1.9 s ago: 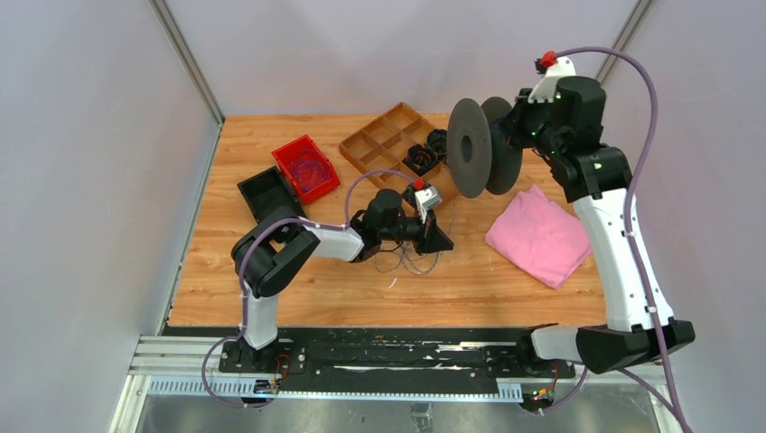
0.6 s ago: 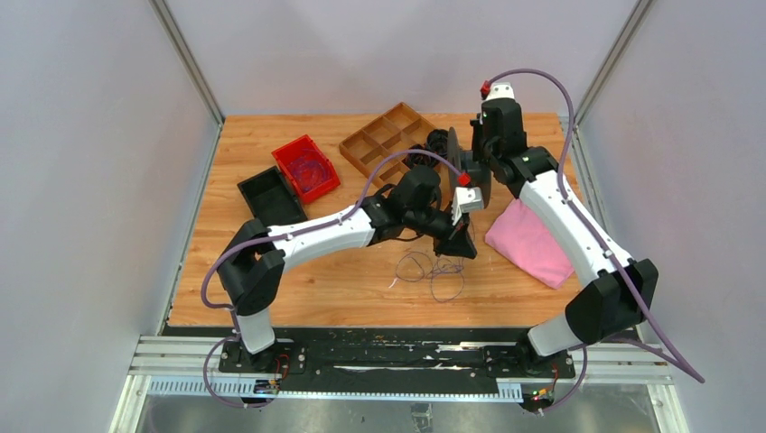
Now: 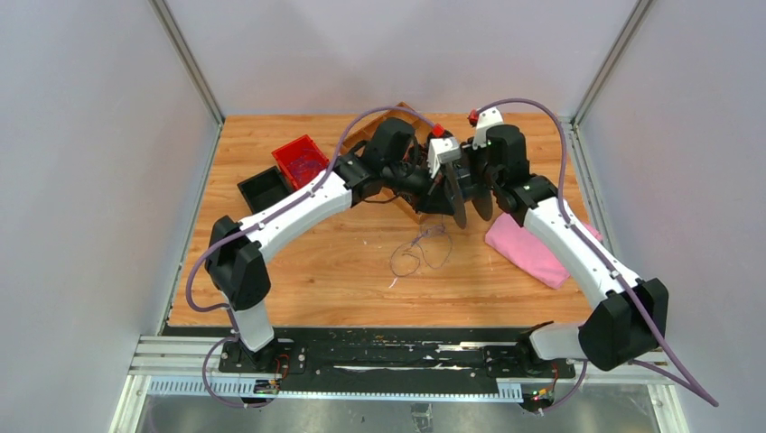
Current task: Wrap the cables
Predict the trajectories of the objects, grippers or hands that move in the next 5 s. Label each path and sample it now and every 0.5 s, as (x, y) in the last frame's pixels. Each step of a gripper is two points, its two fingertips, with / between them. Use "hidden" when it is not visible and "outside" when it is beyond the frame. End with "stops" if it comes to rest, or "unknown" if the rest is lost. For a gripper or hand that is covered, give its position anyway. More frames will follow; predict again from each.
black cable spool: (468, 189) (461, 195) (455, 196) (451, 197) (451, 196) (449, 187) (451, 178) (455, 167) (455, 168) (453, 174) (460, 168)
thin purple cable: (420, 249) (407, 240) (397, 236) (390, 231) (382, 223) (382, 214) (386, 218) (395, 227) (401, 232) (404, 235) (407, 236)
robot's left gripper: (455, 212)/(455, 212) (436, 190)/(436, 190) (425, 178)/(425, 178) (416, 174)/(416, 174) (404, 177)/(404, 177) (399, 184)/(401, 185) (399, 189)/(401, 191) (397, 197)/(399, 199) (389, 201)/(394, 207) (392, 185)/(398, 207) (405, 205)/(405, 205)
robot's right gripper: (473, 161)/(474, 161) (468, 167)/(469, 166) (461, 171)/(462, 170) (457, 172)/(458, 172) (456, 173)/(458, 172) (455, 164)/(456, 163) (460, 151)/(461, 151) (467, 137)/(468, 136) (467, 141)/(468, 140) stops

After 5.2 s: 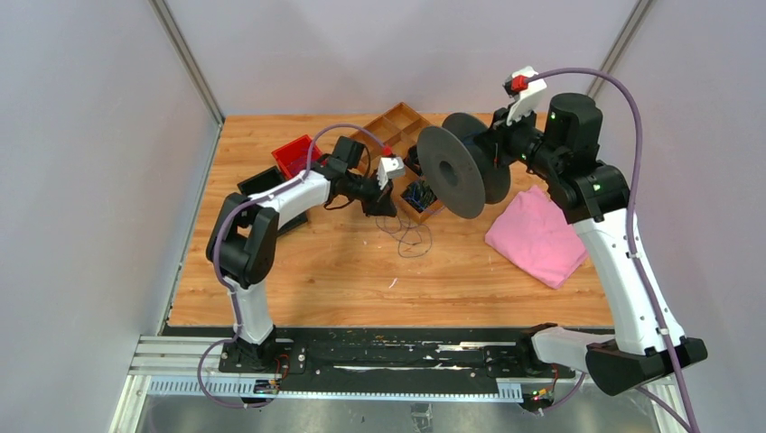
black cable spool: (463, 165) (490, 148) (501, 146) (507, 145) (507, 144) (494, 146) (487, 143) (489, 145) (496, 137) (500, 128) (485, 143)
thin purple cable: (408, 236) (366, 256) (344, 261) (329, 264) (342, 257) (370, 245) (370, 245) (370, 245) (371, 245) (384, 258) (392, 270)
robot's left gripper: (396, 214)/(396, 214) (352, 251)/(352, 251) (321, 251)/(321, 251) (309, 254)/(310, 255) (327, 239)/(329, 251) (355, 195)/(362, 220) (416, 187)/(424, 212) (441, 193)/(447, 208) (437, 222)/(437, 222) (442, 244)/(442, 244) (449, 268)/(449, 268)
robot's right gripper: (476, 136)/(477, 136) (507, 121)/(509, 120) (525, 118)/(527, 118) (526, 119)/(527, 119) (522, 119)/(523, 118) (509, 120)/(511, 119) (504, 115)/(505, 115) (506, 118)/(508, 117) (515, 110)/(517, 110) (521, 102)/(523, 103) (503, 120)/(505, 120)

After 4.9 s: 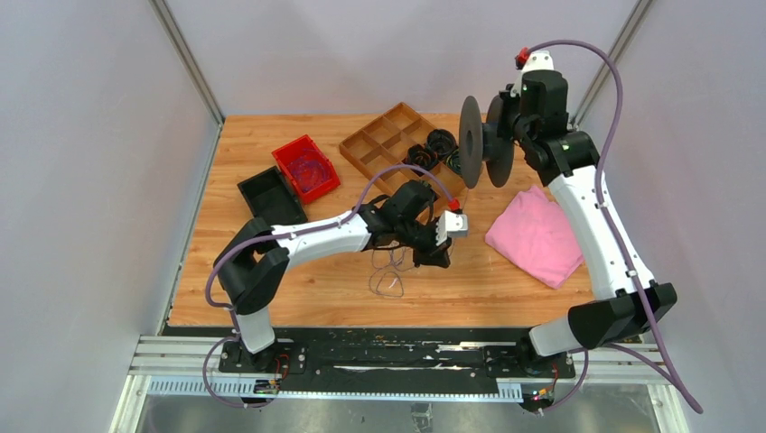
black cable spool: (486, 141) (482, 155) (482, 173) (470, 188) (460, 194) (452, 192) (448, 189) (449, 182) (452, 175) (454, 167) (456, 163)
thin purple cable: (390, 269) (399, 271) (410, 264) (403, 259) (391, 247) (372, 229) (364, 218) (370, 224) (387, 231) (394, 231) (394, 231)
robot's left gripper: (449, 266)/(449, 266) (462, 253)/(462, 253) (465, 209)/(465, 209) (453, 175)/(453, 175) (427, 157)/(427, 157) (408, 161)/(408, 161) (405, 167)/(405, 168) (401, 181)/(402, 182) (392, 183)/(402, 192) (388, 189)/(400, 204) (394, 198)/(396, 201)
robot's right gripper: (504, 116)/(505, 116) (496, 134)/(498, 134) (494, 145)/(495, 145) (476, 165)/(478, 164) (463, 166)/(465, 166) (455, 169)/(456, 168) (455, 168)/(456, 167) (458, 157)/(459, 156) (461, 149)/(462, 148) (465, 138)/(467, 138) (468, 134)/(470, 133)

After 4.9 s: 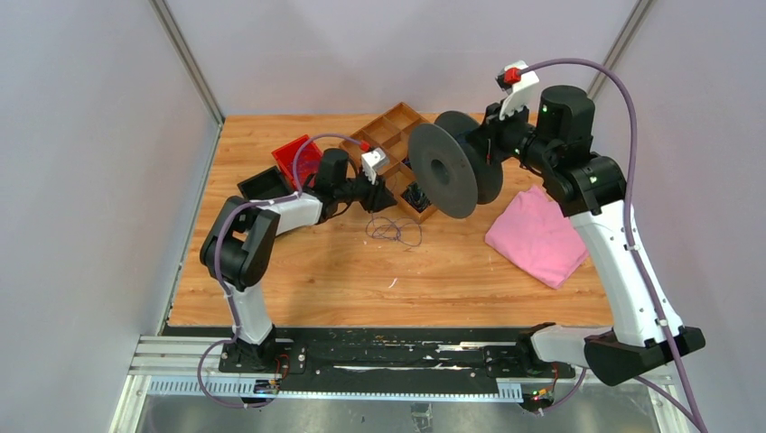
black cable spool: (456, 164) (459, 152) (463, 144) (466, 144) (467, 157) (465, 170) (461, 186) (458, 195) stops
thin purple cable: (394, 230) (400, 242) (407, 259) (414, 281) (415, 278) (432, 266) (426, 251) (412, 244) (407, 243) (403, 239) (394, 229)
robot's left gripper: (393, 196)/(397, 201) (395, 213)/(395, 213) (411, 230)/(411, 230) (429, 253)/(429, 253) (445, 249)/(445, 249) (462, 227)/(462, 227) (452, 193)/(452, 194) (436, 179)/(437, 180) (429, 174)/(429, 174) (415, 178)/(416, 179) (401, 188)/(404, 193)
robot's right gripper: (468, 135)/(469, 134) (474, 122)/(476, 122) (480, 116)/(481, 116) (483, 117)/(484, 117) (482, 132)/(484, 132) (480, 145)/(482, 145) (467, 161)/(469, 160) (463, 168)/(464, 167) (459, 173)/(460, 173) (455, 177)/(456, 176) (459, 169)/(460, 168)

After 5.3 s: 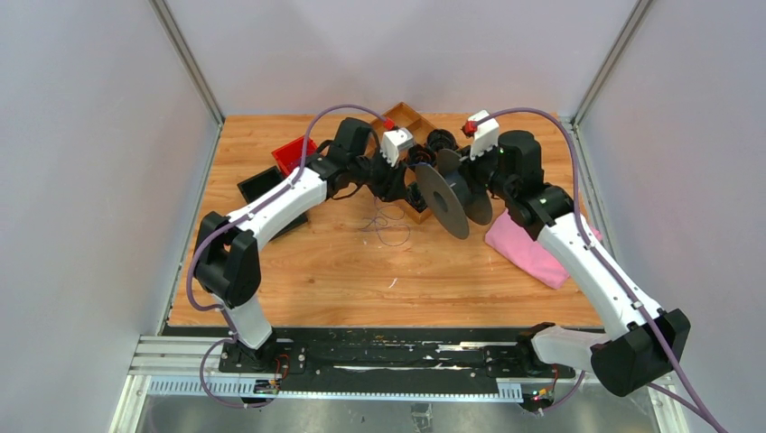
black cable spool: (454, 194) (458, 187) (456, 181) (454, 191) (453, 177) (455, 166) (457, 155) (462, 152) (467, 150) (468, 150) (469, 160)
thin purple cable: (389, 224) (392, 221) (386, 215) (377, 203) (371, 200) (379, 215) (390, 233) (392, 235) (396, 236) (413, 242) (436, 239)
robot's left gripper: (401, 186)/(408, 195) (387, 192)/(396, 199) (395, 193)/(396, 194) (380, 173)/(380, 173) (378, 176)/(378, 176) (391, 202)/(391, 202) (403, 217)/(403, 217) (410, 224)/(411, 225) (413, 231)/(413, 231) (427, 245)/(427, 245) (445, 245)/(445, 245)
robot's right gripper: (459, 168)/(461, 167) (466, 162)/(467, 162) (464, 155)/(465, 154) (460, 166)/(461, 165) (462, 154)/(464, 154) (465, 135)/(466, 135) (472, 129)/(474, 129) (478, 127)/(480, 127) (484, 125)/(485, 125) (487, 125)/(489, 125) (487, 137)/(489, 137)

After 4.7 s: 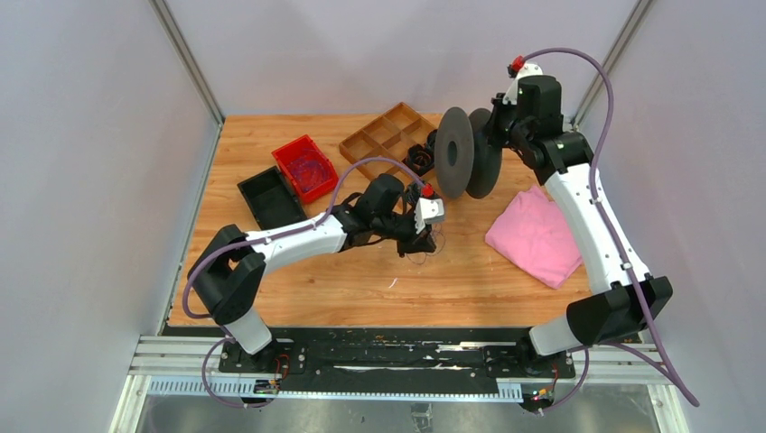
black cable spool: (468, 152) (470, 167) (467, 177) (468, 182) (467, 185) (465, 180) (463, 180) (468, 173) (473, 166) (475, 160) (470, 172)
thin purple cable: (421, 244) (446, 236) (447, 236) (437, 250) (423, 252) (407, 240) (405, 238) (408, 239) (414, 240) (427, 244) (469, 248)
robot's left gripper: (435, 251)/(435, 251) (455, 234)/(455, 234) (456, 220)/(456, 220) (450, 207)/(450, 208) (430, 224)/(432, 230) (417, 223)/(429, 237) (412, 216)/(427, 229) (415, 230)/(422, 236) (425, 239)/(425, 239) (432, 245)/(432, 245) (457, 239)/(457, 239)
robot's right gripper: (487, 128)/(488, 128) (485, 144)/(487, 144) (477, 155)/(479, 155) (478, 161)/(479, 161) (479, 160)/(480, 159) (478, 155)/(479, 155) (475, 156)/(477, 156) (480, 154)/(482, 153) (489, 140)/(491, 140) (492, 133)/(494, 133) (487, 147)/(488, 147)

